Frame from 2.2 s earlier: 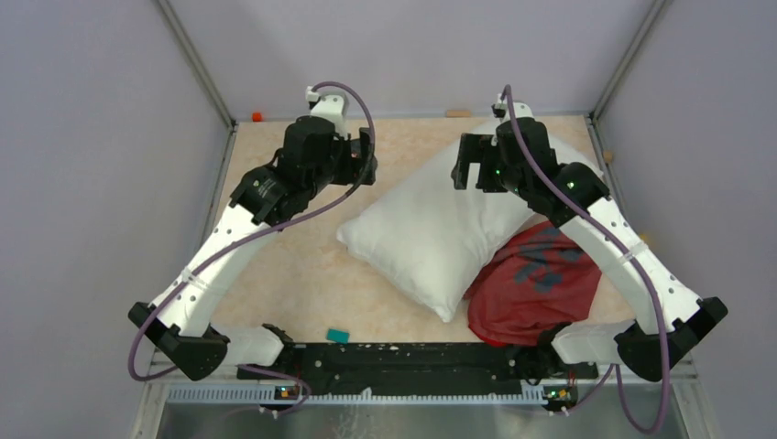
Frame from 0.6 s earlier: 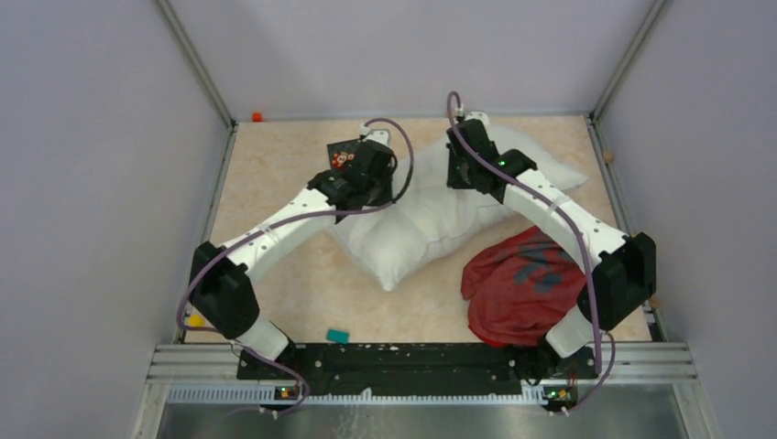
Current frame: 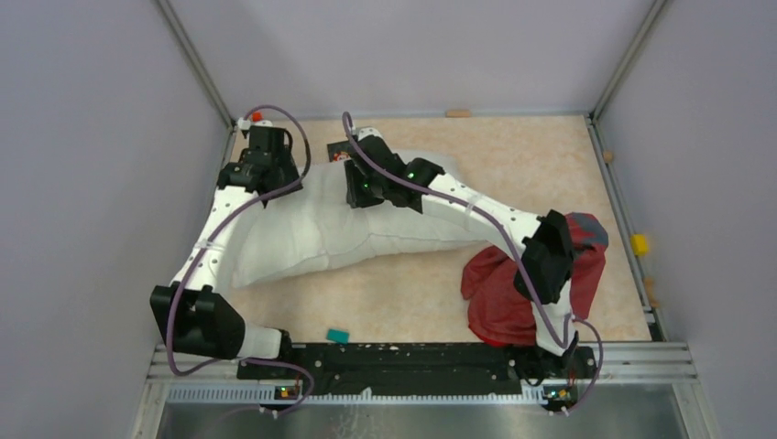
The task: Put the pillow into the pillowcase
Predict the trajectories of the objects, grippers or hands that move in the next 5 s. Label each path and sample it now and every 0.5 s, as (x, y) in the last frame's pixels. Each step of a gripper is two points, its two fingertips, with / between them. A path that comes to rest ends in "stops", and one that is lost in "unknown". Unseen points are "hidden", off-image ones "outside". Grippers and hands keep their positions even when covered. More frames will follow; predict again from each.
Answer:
white pillow: (344, 218) (348, 221) (342, 220) (322, 222) stops
red patterned pillowcase: (534, 281) (534, 281) (534, 281) (534, 281) (528, 276) (501, 247) (487, 204) (471, 177) (446, 179) (448, 166) (481, 151)
robot's left gripper: (271, 191)/(294, 183) (315, 175)/(351, 171) (343, 190)/(378, 190) (358, 192)/(392, 196) (407, 213)/(438, 227) (410, 205)/(441, 219) (419, 161)/(452, 175) (391, 135)/(391, 135) (347, 132)/(347, 132) (349, 124)/(349, 124) (358, 83)/(358, 83)
robot's right gripper: (348, 200)/(355, 198) (416, 173)/(448, 173) (405, 241)/(435, 238) (468, 201)/(502, 208) (518, 245)/(551, 258) (512, 189)/(512, 189) (502, 117)/(502, 117) (473, 129)/(479, 130) (440, 216)/(469, 213) (491, 201)/(491, 201) (607, 87)/(607, 87)

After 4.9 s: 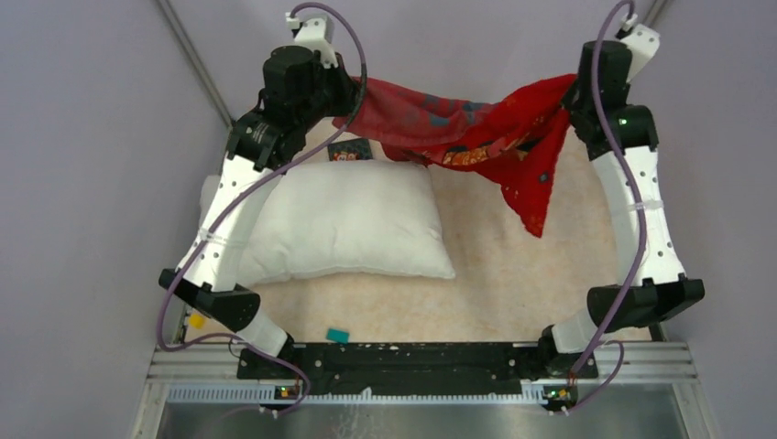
red patterned pillowcase: (476, 136) (480, 184) (447, 199) (448, 199) (502, 164) (542, 157) (511, 209) (476, 223) (476, 224) (478, 224) (482, 222)
robot's left gripper: (358, 87)/(358, 87) (357, 164)/(357, 164) (361, 167)/(361, 167) (362, 160)/(362, 160) (369, 115)/(369, 115) (360, 118)/(360, 118) (402, 117)/(402, 117) (392, 141)/(392, 141) (381, 132)/(383, 132) (357, 150)/(388, 146) (377, 219)/(406, 226)
robot's right gripper: (583, 93)/(583, 93) (567, 150)/(593, 163) (508, 208)/(535, 215) (524, 215)/(524, 215) (611, 83)/(611, 83) (717, 52)/(717, 52) (639, 61)/(639, 61) (533, 141)/(552, 147) (434, 156)/(457, 155) (509, 212)/(534, 219) (518, 232)/(533, 238)

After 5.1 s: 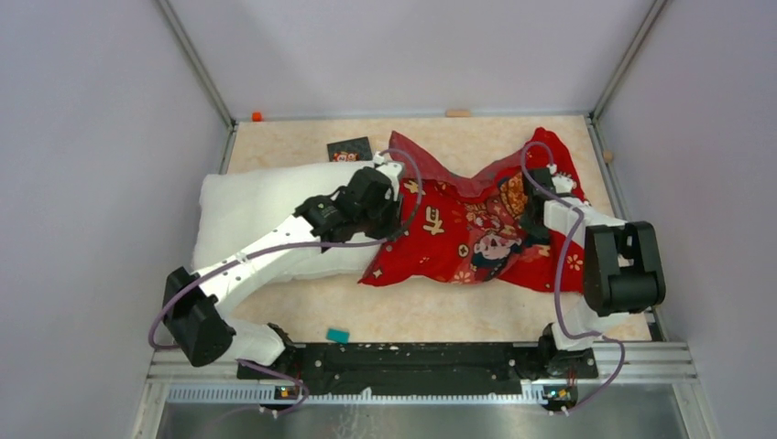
white pillow: (322, 222) (322, 222) (321, 222) (319, 222) (295, 217) (290, 207) (307, 223) (321, 238) (313, 233) (302, 228) (303, 229)
red patterned pillowcase: (483, 222) (517, 236) (524, 239) (524, 238) (524, 236) (524, 236) (526, 237) stops
robot's left gripper: (395, 229)/(403, 231) (444, 233)/(454, 238) (378, 186)/(410, 191) (378, 192)/(389, 195) (351, 177)/(351, 177) (325, 157)/(325, 157) (366, 164)/(366, 164) (378, 217)/(378, 217) (371, 211)/(371, 211) (357, 202)/(359, 202) (367, 172)/(403, 183)
robot's right gripper: (534, 232)/(534, 232) (558, 230)/(571, 237) (451, 197)/(470, 199) (461, 226)/(461, 226) (476, 220)/(476, 220) (480, 230)/(480, 230) (458, 227)/(458, 227) (483, 241)/(483, 241) (496, 242)/(496, 242) (484, 248)/(503, 250) (469, 204)/(491, 207)

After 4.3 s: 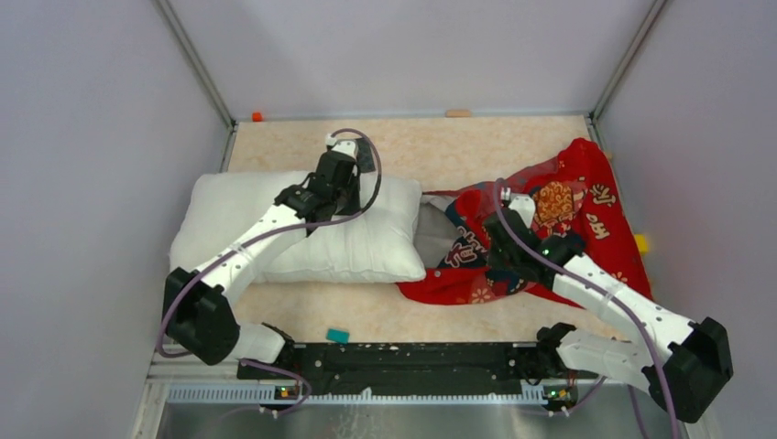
robot's left gripper: (355, 202)/(355, 202) (352, 180)/(386, 188) (381, 197)/(404, 206) (381, 193)/(381, 193) (374, 189)/(374, 189) (370, 187)/(370, 187) (368, 187)/(368, 187) (370, 187)/(370, 187) (375, 186)/(375, 186) (361, 175)/(361, 175) (387, 168)/(388, 168)
robot's right gripper: (492, 254)/(497, 254) (474, 200)/(497, 204) (470, 209)/(478, 210) (453, 141)/(453, 141) (457, 187)/(474, 188) (451, 196)/(465, 196) (456, 208)/(465, 208) (433, 147)/(433, 147) (428, 167)/(446, 168) (426, 223)/(447, 221) (442, 228)/(442, 228)

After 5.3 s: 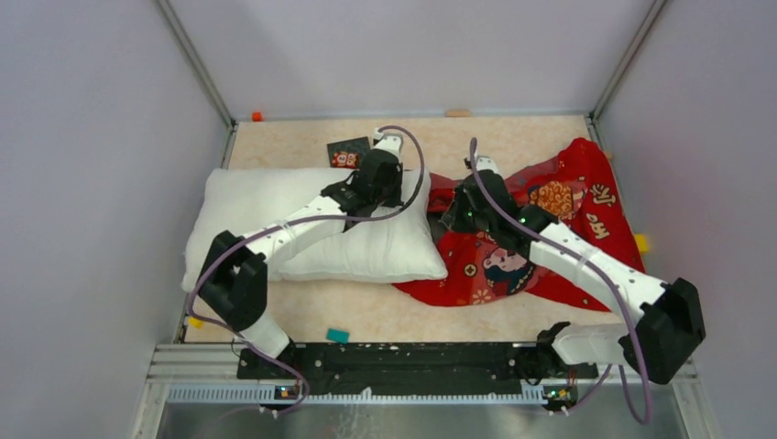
white pillow: (318, 226) (314, 221) (314, 227) (317, 241) (316, 243) (316, 243) (315, 243) (314, 244) (317, 241) stops
robot's left gripper: (397, 190)/(397, 190) (389, 174)/(390, 174) (400, 184)/(400, 184) (414, 221)/(415, 221) (418, 223)/(418, 223) (418, 223)/(418, 223) (417, 224)/(417, 224) (416, 224)/(416, 224) (424, 218)/(424, 218) (402, 206)/(418, 207) (380, 201)/(405, 206)
robot's right gripper: (445, 218)/(445, 218) (442, 243)/(442, 243) (433, 213)/(433, 213) (434, 238)/(447, 237) (442, 188)/(465, 189) (447, 227)/(460, 226) (447, 204)/(447, 204) (434, 169)/(435, 169) (423, 179)/(424, 179) (437, 200)/(450, 199) (429, 182)/(449, 179)

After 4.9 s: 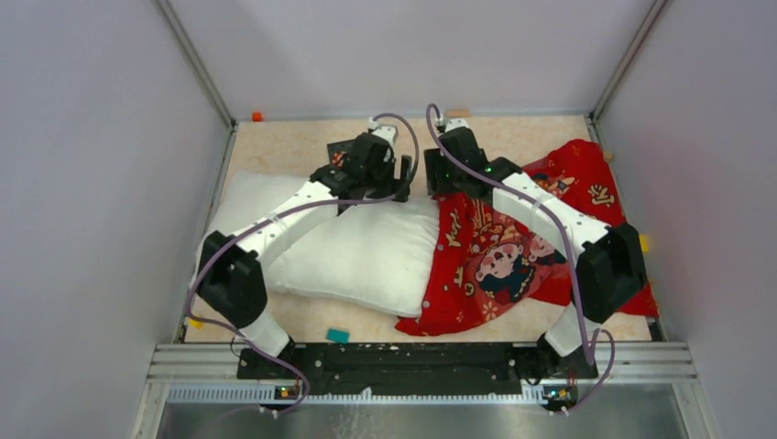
white pillow: (322, 244) (320, 247) (320, 247) (324, 240) (330, 230) (330, 230) (328, 228) stops
red patterned pillowcase: (528, 238) (528, 239) (527, 237) (526, 228) (531, 222) (532, 222) (531, 221) (530, 220) (526, 219) stops
robot's left gripper: (378, 187)/(408, 191) (397, 212)/(397, 212) (392, 207)/(392, 207) (390, 180)/(390, 180) (377, 163)/(396, 160) (360, 185)/(395, 189) (387, 207)/(387, 207) (385, 191)/(385, 191) (389, 191)/(389, 191) (385, 195)/(389, 194) (346, 198)/(381, 199)
robot's right gripper: (430, 184)/(450, 182) (437, 211)/(451, 207) (413, 166)/(413, 166) (395, 156)/(414, 154) (429, 191)/(450, 189) (442, 220)/(458, 219) (433, 211)/(433, 211) (418, 230)/(418, 230) (389, 190)/(389, 190) (399, 215)/(416, 211) (441, 227)/(467, 221)

